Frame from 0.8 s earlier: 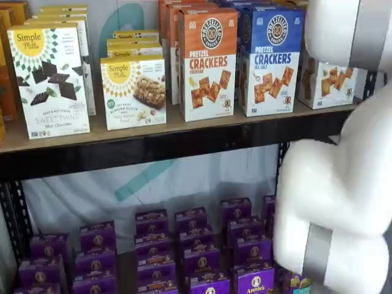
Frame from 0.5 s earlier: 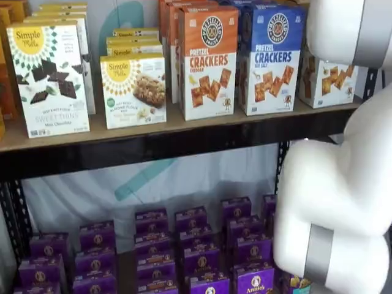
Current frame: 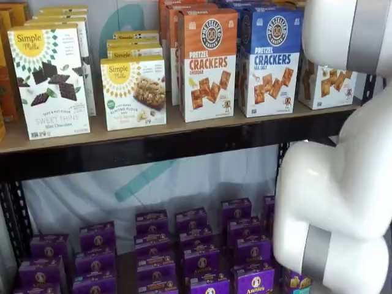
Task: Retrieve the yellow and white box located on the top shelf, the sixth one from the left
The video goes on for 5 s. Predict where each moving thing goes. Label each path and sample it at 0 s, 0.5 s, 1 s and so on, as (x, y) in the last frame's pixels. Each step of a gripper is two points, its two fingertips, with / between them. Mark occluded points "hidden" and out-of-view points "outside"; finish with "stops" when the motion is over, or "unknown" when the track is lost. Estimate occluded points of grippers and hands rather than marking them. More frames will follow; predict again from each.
yellow and white pretzel cracker box: (332, 56) (332, 56) (332, 56) (332, 56) (332, 56) (332, 56) (333, 57) (335, 57) (336, 58) (336, 56) (340, 56)
robot gripper: (317, 53)/(372, 50) (315, 51)/(371, 49) (316, 49)/(371, 47) (315, 46)/(370, 43) (315, 43)/(370, 41) (315, 42)/(368, 40) (315, 42)/(366, 40) (316, 42)/(363, 40) (317, 42)/(362, 40) (318, 41)/(362, 38) (321, 42)/(367, 39)

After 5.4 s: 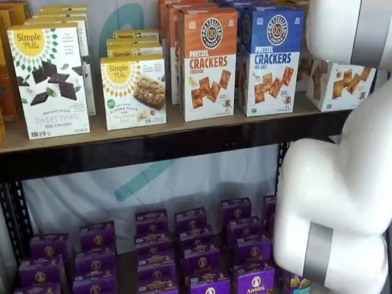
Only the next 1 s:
yellow and white pretzel cracker box: (347, 60) (356, 76) (349, 92)
robot gripper: (328, 45)/(375, 43) (335, 60)/(385, 58) (328, 77)/(380, 74)

